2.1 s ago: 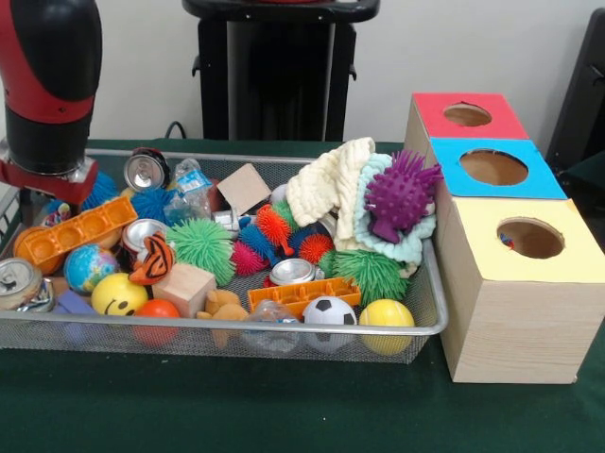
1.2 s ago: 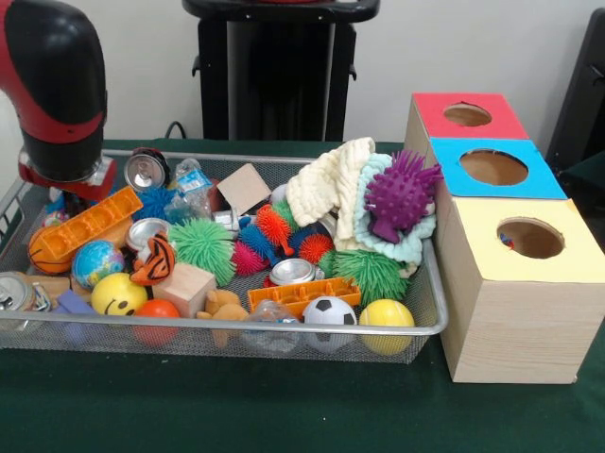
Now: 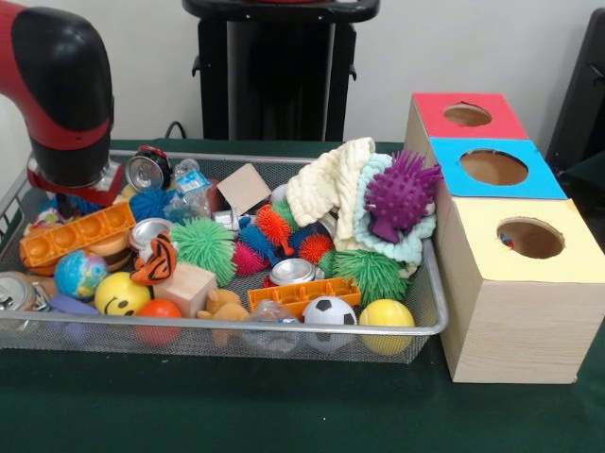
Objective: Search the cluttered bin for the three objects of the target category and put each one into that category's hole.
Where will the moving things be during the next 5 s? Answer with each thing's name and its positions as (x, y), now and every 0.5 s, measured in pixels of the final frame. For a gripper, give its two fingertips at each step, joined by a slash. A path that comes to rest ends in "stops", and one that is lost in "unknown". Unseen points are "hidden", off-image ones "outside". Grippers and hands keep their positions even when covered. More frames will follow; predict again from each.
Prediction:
long orange toy brick: (78, 234) (71, 242) (73, 243) (74, 242) (69, 244) (67, 245) (69, 245) (69, 245) (70, 244) (67, 245) (56, 250)
gripper: (95, 224)/(64, 217) (87, 234)/(56, 227) (85, 226)/(53, 218) (100, 225)/(68, 218) (96, 229)/(64, 222) (73, 224)/(41, 216) (49, 216)/(15, 206) (48, 225)/(14, 215) (56, 227)/(23, 218) (60, 231)/(26, 222) (72, 245)/(40, 237)

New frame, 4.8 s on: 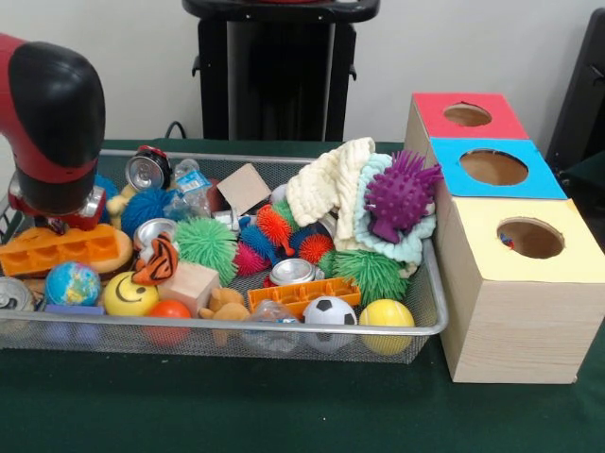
crumpled colorful paper: (53, 226) (50, 228) (53, 225) (88, 185) (141, 116) (218, 93) (326, 139) (418, 211) (488, 195) (534, 133) (537, 145)
gripper: (72, 243)/(41, 236) (65, 243)/(45, 238) (52, 236)/(52, 236) (79, 188)/(79, 188) (122, 114)/(122, 114) (211, 101)/(211, 101) (313, 165)/(313, 165) (401, 244)/(401, 244) (477, 207)/(477, 207) (521, 126)/(521, 126) (514, 167)/(514, 167)

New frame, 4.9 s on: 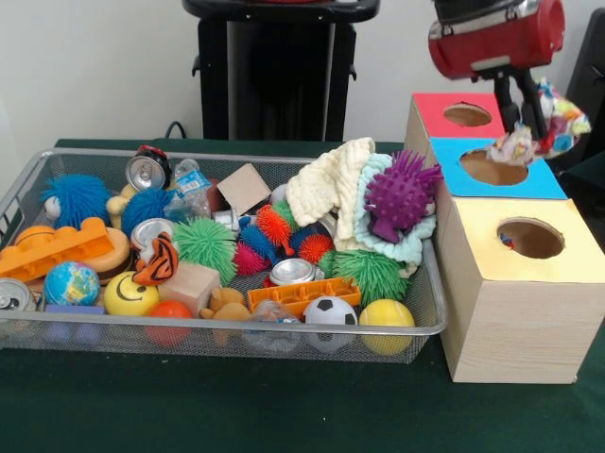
crumpled colorful paper: (543, 126) (516, 211) (521, 239) (537, 250) (558, 246) (579, 238) (582, 237) (573, 236) (528, 233) (529, 233) (528, 239)
gripper: (520, 139)/(520, 139) (496, 218)/(496, 218) (493, 254)/(493, 254) (512, 266)/(512, 266) (528, 266)/(528, 266) (562, 253)/(562, 253) (561, 255)/(561, 255) (557, 253)/(557, 253) (502, 247)/(502, 247) (498, 244)/(498, 244) (497, 252)/(497, 252)

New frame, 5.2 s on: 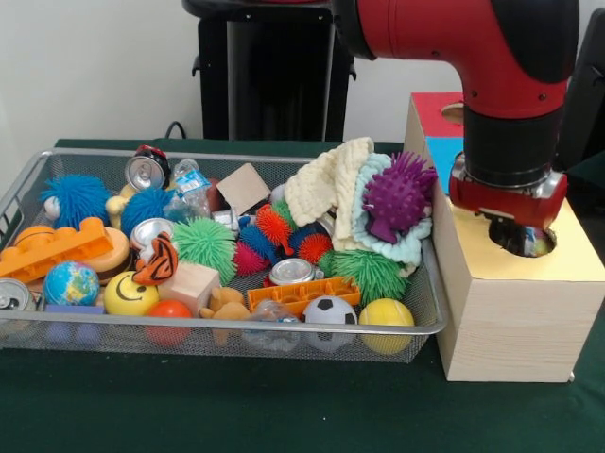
crumpled colorful paper: (527, 243) (527, 254) (526, 257) (526, 257) (525, 258) (525, 251) (523, 237) (520, 230) (520, 231) (520, 231) hidden
gripper: (496, 267)/(496, 267) (495, 279)/(495, 279) (519, 289)/(489, 281) (515, 289)/(491, 282) (505, 288)/(505, 288) (505, 281)/(505, 281) (492, 250)/(492, 250) (530, 239)/(492, 231) (528, 240)/(489, 231) (528, 235)/(489, 227) (525, 223)/(486, 215)

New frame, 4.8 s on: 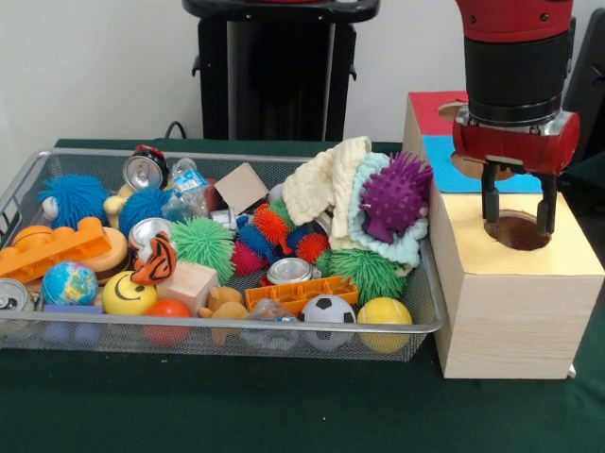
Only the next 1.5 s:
gripper: (528, 232)/(489, 223) (496, 211)/(459, 202) (435, 207)/(403, 196) (388, 194)/(356, 182)

